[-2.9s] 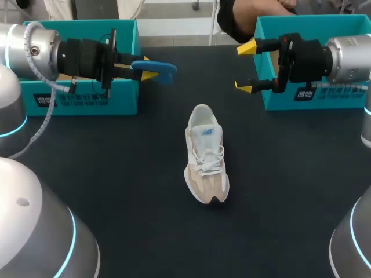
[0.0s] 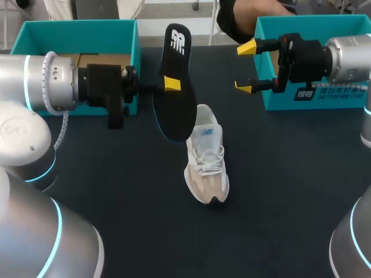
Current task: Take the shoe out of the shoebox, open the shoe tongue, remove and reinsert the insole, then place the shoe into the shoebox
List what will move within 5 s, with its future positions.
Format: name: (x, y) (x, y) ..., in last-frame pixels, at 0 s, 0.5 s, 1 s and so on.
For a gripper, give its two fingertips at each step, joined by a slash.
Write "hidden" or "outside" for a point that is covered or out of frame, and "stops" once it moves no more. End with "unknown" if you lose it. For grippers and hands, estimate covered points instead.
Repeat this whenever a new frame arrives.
black and blue insole: (175, 85) (173, 87) (171, 88) (171, 87) (170, 82) (168, 76) (168, 78) (174, 88) (182, 101) (187, 99) (187, 97)
robot's left gripper: (179, 89)/(179, 90) (177, 90)/(176, 92) (175, 87)/(175, 89) (176, 82)/(176, 85) (173, 85)/(173, 88) (172, 81)/(171, 83) (172, 80)/(172, 81) (175, 83)/(175, 83) (186, 91)/(186, 89) (192, 90)/(192, 88) (191, 85)/(190, 83)

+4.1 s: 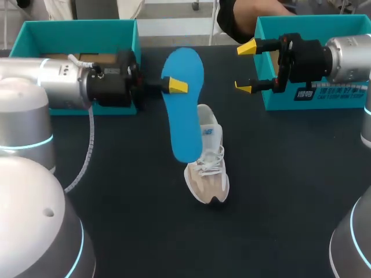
black and blue insole: (184, 103) (188, 98) stops
robot's left gripper: (187, 93)/(187, 91) (192, 88)/(191, 86) stops
robot's right gripper: (237, 57)/(235, 86) (237, 57)/(235, 86) (236, 58)/(235, 87) (224, 53)/(237, 82) (222, 51)/(245, 78) (203, 59)/(233, 78) (186, 63)/(225, 75) (174, 66)/(217, 74) (171, 68)/(214, 73) stops

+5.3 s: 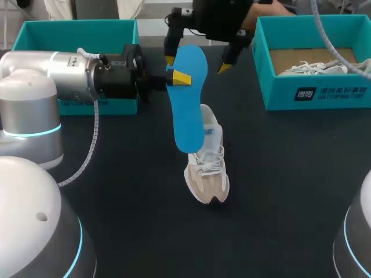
black and blue insole: (187, 97) (187, 97) (187, 97) (187, 97) (187, 97) (187, 97) (187, 96) (185, 83) (183, 76) (181, 76) (180, 79)
robot's left gripper: (191, 85)/(190, 83) (191, 85)/(191, 83) (191, 85)/(190, 83) (191, 85)/(191, 83) (191, 85)/(191, 83) (191, 85)/(191, 83) (190, 87)/(190, 86) (187, 83)/(186, 83) (188, 80)/(188, 81) (185, 82)/(185, 84) (183, 86)/(183, 88)
robot's right gripper: (172, 67)/(214, 73) (198, 79)/(236, 85) (221, 78)/(250, 88) (223, 80)/(238, 96) (232, 77)/(237, 96) (236, 81)/(238, 102) stops

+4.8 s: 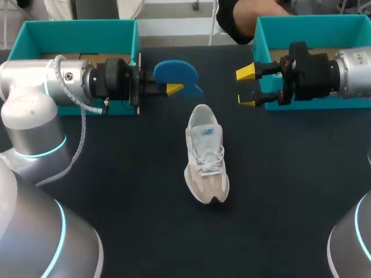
black and blue insole: (179, 78) (181, 81) (183, 83) (188, 83) (204, 81) (217, 79) (221, 79) (226, 81) (232, 80) (239, 65) (235, 58)
robot's left gripper: (183, 84)/(183, 87) (184, 83)/(184, 85) (187, 80)/(187, 82) (189, 84)/(189, 86) (208, 84)/(208, 85) (220, 81)/(220, 83) (224, 79)/(224, 81) (226, 81)/(226, 85) (209, 61)/(207, 89) (182, 63)/(180, 98) (177, 67)/(175, 101)
robot's right gripper: (236, 80)/(238, 101) (236, 80)/(238, 101) (236, 80)/(238, 101) (236, 79)/(238, 100) (223, 84)/(224, 98) (217, 89)/(218, 96) (216, 90)/(216, 95) (217, 95)/(217, 96) (227, 96)/(227, 97) (232, 86)/(232, 86) (229, 80)/(229, 80)

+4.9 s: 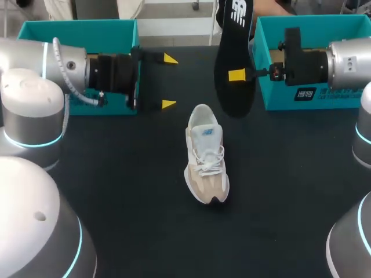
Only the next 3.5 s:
black and blue insole: (235, 58) (235, 58) (235, 59) (225, 56) (224, 57) (217, 66) (213, 71) (214, 75)
robot's left gripper: (176, 68)/(175, 102) (177, 67)/(175, 101) (174, 86)/(170, 118) (167, 98)/(163, 128) (168, 108)/(165, 137) (175, 115)/(170, 143) (180, 116)/(176, 143) (187, 115)/(184, 142)
robot's right gripper: (229, 79)/(229, 79) (229, 80)/(229, 80) (229, 82)/(229, 82) (220, 80)/(220, 79) (218, 81)/(218, 80) (212, 89)/(212, 89) (208, 93)/(208, 93) (209, 98)/(209, 97)

